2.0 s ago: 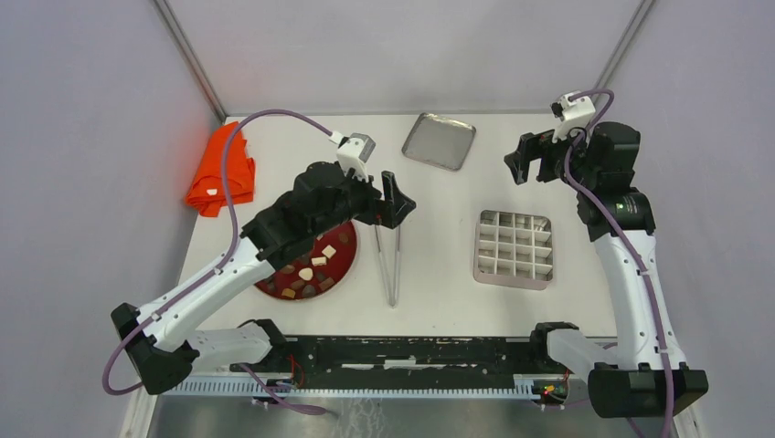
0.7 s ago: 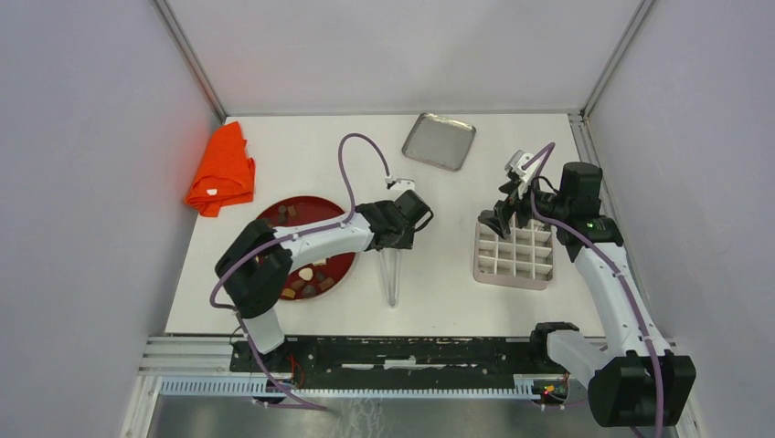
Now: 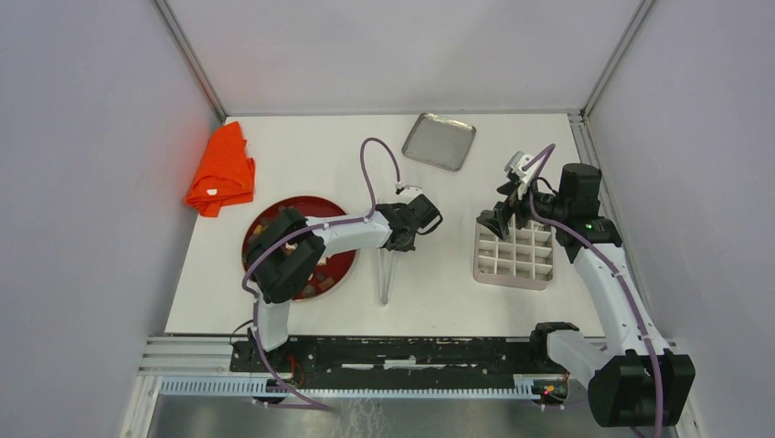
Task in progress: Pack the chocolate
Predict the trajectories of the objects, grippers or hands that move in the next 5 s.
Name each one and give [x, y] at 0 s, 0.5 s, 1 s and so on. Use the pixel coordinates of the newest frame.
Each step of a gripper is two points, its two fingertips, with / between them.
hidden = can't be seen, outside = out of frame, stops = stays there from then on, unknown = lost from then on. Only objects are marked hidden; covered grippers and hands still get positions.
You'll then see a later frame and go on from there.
metal tongs with white handle: [387, 249] [396, 237] [424, 198] [439, 169] [446, 172] [448, 175] [449, 180] [452, 181] [449, 180] stops
robot's left gripper: [397, 243]/[398, 243] [414, 224]/[414, 224] [435, 192]/[435, 192] [448, 166]/[448, 166] [456, 170]/[456, 170] [459, 175]/[459, 175] [419, 166]/[425, 194] [417, 212]/[428, 236] [440, 199]/[448, 228] [456, 184]/[463, 209] [457, 181]/[463, 205]
robot's right gripper: [478, 217]/[497, 190] [476, 219]/[493, 191] [463, 218]/[474, 190] [453, 197]/[455, 177] [440, 184]/[440, 166] [434, 158]/[435, 157] [435, 166]/[435, 166] [436, 167]/[436, 167] [434, 166]/[434, 166] [432, 157]/[432, 157] [431, 156]/[431, 156]

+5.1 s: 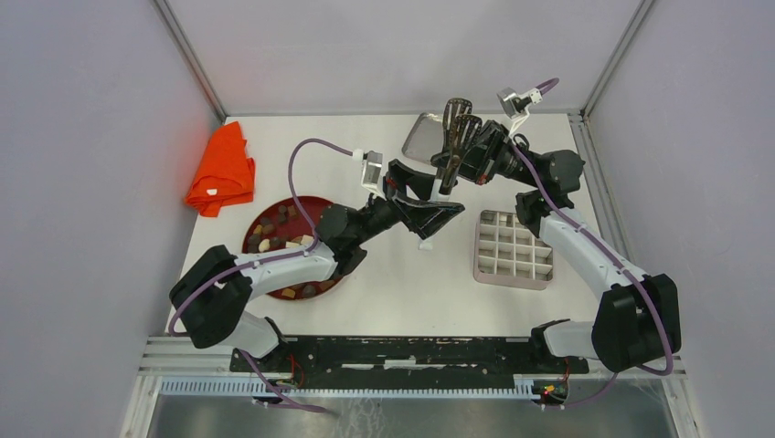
metal tongs with white handle: [446, 177] [446, 176] [446, 175] [446, 175] [446, 175] [436, 175] [418, 174] [390, 187] [346, 215] [320, 237] [319, 240]
robot's left gripper: [457, 180]/[463, 203] [460, 182]/[465, 204] [460, 182]/[464, 203] [462, 188]/[465, 202] [462, 187]/[465, 202] [457, 186]/[458, 198] [436, 178]/[439, 186] [400, 197]/[409, 195] [345, 240]/[360, 234] [313, 245]/[328, 239] [317, 252]/[333, 246]
robot's right gripper: [431, 157]/[431, 157] [431, 156]/[431, 156] [431, 156]/[431, 156] [431, 157]/[431, 157] [432, 157]/[431, 156] [437, 158]/[437, 153] [455, 162]/[455, 155] [465, 201]/[468, 195] [466, 213]/[469, 206] [462, 216]/[465, 210] [457, 223]/[460, 217]

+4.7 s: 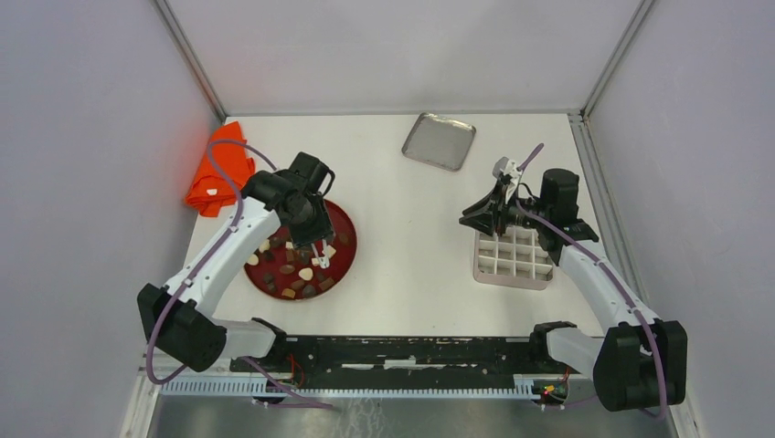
robot's left gripper: [313, 247]/[329, 241] [315, 256]/[331, 250] [319, 256]/[334, 250] [318, 257]/[332, 252] [320, 257]/[331, 252] [317, 259]/[327, 255] stops

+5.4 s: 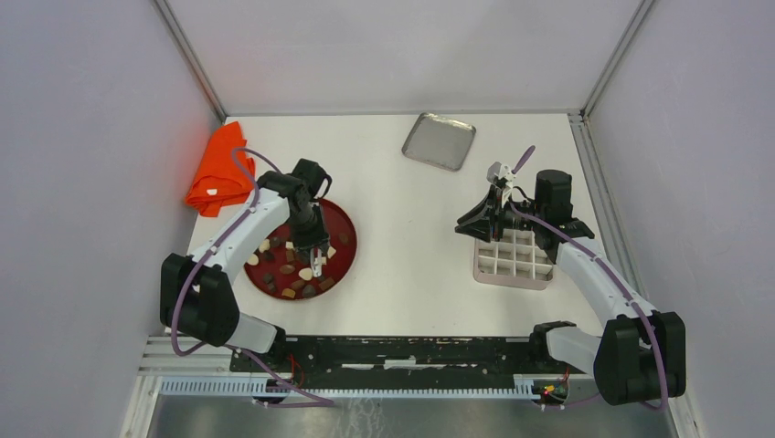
metal tongs with white handle: [316, 244] [331, 233] [349, 219] [395, 205] [432, 194] [442, 190] [448, 189] [448, 188] [448, 188] [448, 191] [413, 202]
robot's left gripper: [315, 258]/[325, 255] [317, 244]/[327, 241] [357, 232]/[365, 229] [423, 217]/[428, 218] [445, 204]/[448, 206] [456, 206]/[459, 208] [461, 205]/[464, 206] [462, 205]/[466, 208] [462, 205]/[465, 208] [463, 208]/[464, 209] [432, 207]/[436, 208]
robot's right gripper: [456, 228]/[457, 221] [455, 228]/[457, 222] [454, 232]/[456, 222] [453, 209]/[456, 186] [454, 193]/[453, 171] [444, 183]/[440, 167] [443, 172]/[441, 167] [443, 170]/[441, 169] [443, 170]/[442, 169] [444, 175]/[439, 168] [462, 190]/[465, 168]

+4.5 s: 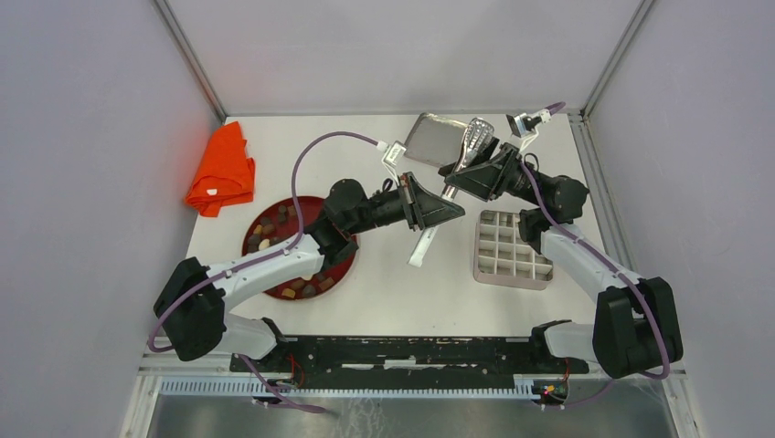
metal tongs with white handle: [448, 191] [413, 202] [378, 212] [334, 236] [312, 245] [310, 240] [309, 238] [310, 238] [310, 238] [312, 237] [361, 242]
robot's left gripper: [463, 208]/[464, 209] [433, 207]/[436, 208] [396, 222]/[404, 219] [332, 254]/[341, 249] [309, 264]/[321, 261] [307, 253]/[321, 251] [305, 249]/[319, 248] [304, 249]/[319, 247] [306, 252]/[318, 250] [308, 250]/[320, 248] [357, 248]/[366, 247]
robot's right gripper: [444, 175]/[439, 168] [462, 189]/[464, 168] [463, 211]/[470, 192] [462, 220]/[470, 201] [462, 221]/[469, 202] [461, 221]/[469, 203] [461, 221]/[469, 204] [461, 221]/[468, 204] [461, 221]/[468, 204] [461, 222]/[468, 204] [478, 203]/[495, 180]

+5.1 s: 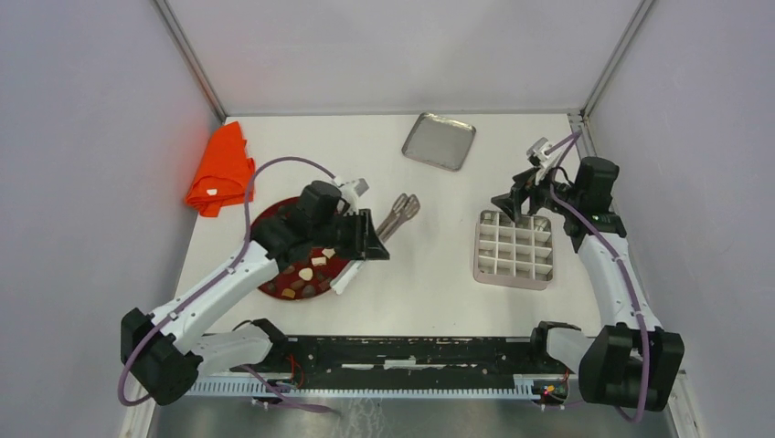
metal tongs with white handle: [374, 243] [444, 235] [461, 236] [464, 237] [464, 237] [464, 237] [464, 237] [464, 237] [465, 233] [380, 230] [314, 242]
small pale chocolate piece: [407, 205] [479, 201] [491, 206] [490, 210] [488, 213] stops
robot's left gripper: [379, 254]/[388, 254] [448, 249]/[457, 251] [463, 247]/[473, 250] [460, 250]/[470, 253] [460, 249]/[471, 252] [459, 248]/[470, 251] [458, 249]/[469, 252] [458, 249]/[470, 252] [465, 246]/[474, 249] [387, 244]/[396, 245] [312, 253]/[324, 253]
robot's right gripper: [493, 198]/[513, 178] [550, 199]/[569, 191] [558, 206]/[576, 198] [557, 205]/[575, 198] [556, 205]/[574, 197] [555, 205]/[573, 198] [555, 205]/[573, 198] [555, 205]/[573, 198] [554, 205]/[572, 198] [550, 205]/[567, 197] [545, 205]/[562, 197]

